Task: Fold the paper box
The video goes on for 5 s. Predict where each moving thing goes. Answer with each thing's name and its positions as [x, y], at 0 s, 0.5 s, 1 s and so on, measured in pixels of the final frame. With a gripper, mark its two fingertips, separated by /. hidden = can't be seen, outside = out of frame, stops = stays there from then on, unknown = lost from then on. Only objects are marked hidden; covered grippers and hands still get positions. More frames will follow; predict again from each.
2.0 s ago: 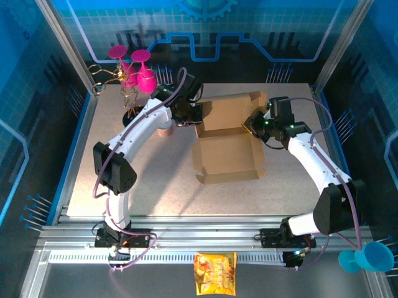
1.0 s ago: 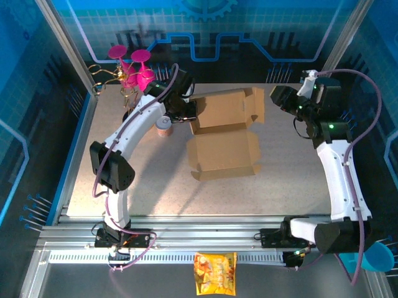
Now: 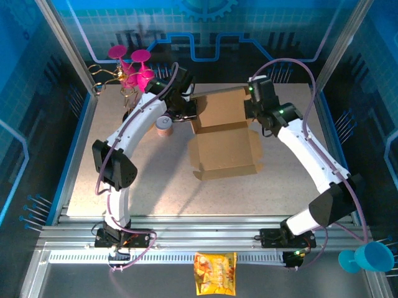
robot's right gripper: [256, 103]/[257, 103] [237, 104]/[249, 102] [273, 79]/[278, 80] [250, 102]/[252, 102] [244, 107]/[248, 106] [239, 107]/[245, 105] [236, 107]/[244, 104] [238, 104]/[243, 102] [244, 101]/[244, 101] stops

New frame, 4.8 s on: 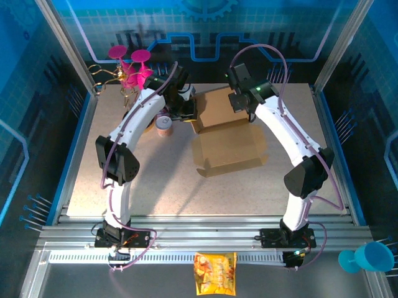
brown cardboard box: [227, 131] [220, 135] [218, 136] [217, 137] [217, 138] [217, 137] [219, 134] [220, 128] [221, 123] [227, 130] [235, 141]
robot's left gripper: [193, 120]/[194, 120] [189, 120]/[190, 120] [187, 122]/[190, 122] [185, 124]/[194, 123] [188, 122]/[188, 122] [187, 120]/[187, 120] [186, 121]/[187, 121] [182, 119]/[182, 118] [183, 120]/[184, 120] [185, 125]/[185, 125] [188, 136]/[199, 126]
robot's right gripper: [245, 99]/[246, 99] [242, 104]/[243, 104] [240, 106]/[241, 105] [239, 107]/[240, 107] [238, 107]/[239, 107] [239, 107]/[239, 107] [232, 104]/[248, 102] [256, 127]/[270, 134] [243, 144]/[250, 153] [243, 141]/[243, 142] [264, 136]/[265, 136]

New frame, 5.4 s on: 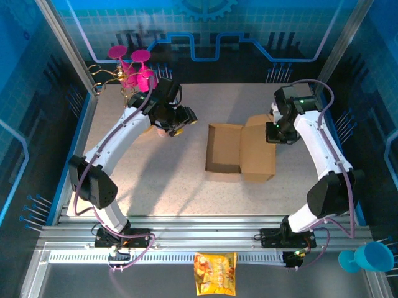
brown cardboard box: [241, 149] [224, 147] [217, 140] [214, 139] [211, 140] [213, 141] [214, 142] [215, 142] [215, 142] [214, 143] [214, 145]
robot's left gripper: [182, 130]/[193, 123] [181, 117]/[189, 112] [192, 102]/[196, 95] [196, 115]/[199, 107] [198, 117]/[200, 107] [200, 117]/[202, 108] [201, 119]/[201, 118] [197, 127]/[197, 126] stops
robot's right gripper: [272, 142]/[272, 142] [245, 128]/[245, 128] [232, 118]/[232, 118] [231, 118]/[231, 117] [225, 118]/[225, 118] [220, 120]/[221, 120] [218, 122]/[220, 116] [253, 103]/[271, 99] [248, 121]/[258, 127] [238, 126]/[246, 133] [236, 129]/[240, 134]

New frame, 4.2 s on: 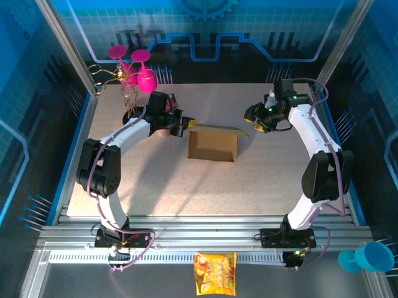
brown cardboard box: [215, 142] [214, 144] [213, 146] [212, 148] [213, 154] stops
robot's left gripper: [197, 125]/[197, 125] [197, 125]/[197, 125] [196, 130]/[196, 129] [192, 143]/[194, 136] [186, 149]/[190, 142] [185, 154]/[189, 148] [190, 163]/[195, 158] [193, 162]/[194, 160] [191, 162]/[191, 162] [190, 163]/[190, 163] [188, 163]/[189, 163]
robot's right gripper: [245, 120]/[254, 127] [237, 129]/[243, 136] [234, 132]/[238, 135] [230, 136]/[233, 138] [232, 144]/[235, 145] [234, 148]/[236, 149] [235, 152]/[239, 153] [238, 147]/[248, 150] [230, 144]/[239, 148] [222, 145]/[233, 150] [219, 153]/[224, 157]

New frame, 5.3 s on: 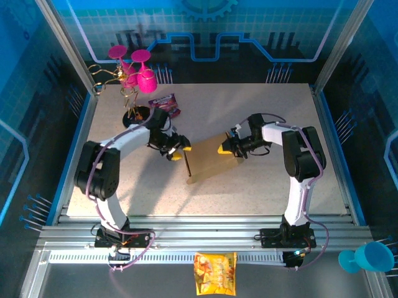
brown cardboard box: [214, 156] [215, 148] [214, 145] [213, 144] [213, 143] [212, 148] [204, 148] [194, 147] [189, 146] [187, 145] [185, 144]
robot's left gripper: [182, 156]/[190, 150] [171, 153]/[179, 140] [185, 153]/[190, 138] [197, 150]/[200, 135] [199, 148]/[201, 139] [198, 148]/[199, 141] [188, 158]/[189, 150] [179, 157]/[178, 149] [176, 158]/[175, 150] [176, 158]/[175, 149] [175, 158]/[172, 145]
robot's right gripper: [219, 153]/[222, 157] [224, 145]/[226, 151] [224, 142]/[226, 148] [224, 142]/[226, 148] [224, 140]/[226, 149] [223, 135]/[233, 151] [238, 129]/[246, 135] [230, 139]/[235, 135] [213, 134]/[216, 130] [214, 134]/[214, 133] [211, 131]/[211, 131]

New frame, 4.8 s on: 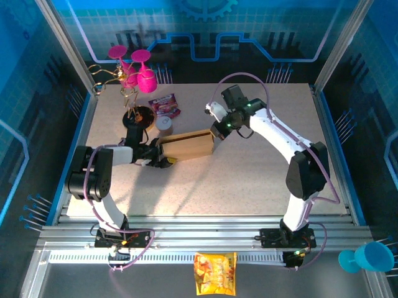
brown cardboard box: [186, 145] [183, 143] [183, 142] [181, 139] [180, 141] stops
robot's left gripper: [175, 160]/[173, 147] [174, 156]/[172, 146] [174, 155]/[172, 145] [174, 153]/[171, 140] [168, 157]/[166, 140] [159, 154]/[159, 136] [139, 148]/[145, 140] [142, 142]/[152, 138] [148, 141]/[157, 139] stops
robot's right gripper: [213, 133]/[213, 132] [211, 131]/[211, 131] [209, 130]/[209, 130] [208, 127]/[208, 127] [205, 126]/[205, 126] [203, 126]/[204, 126] stops

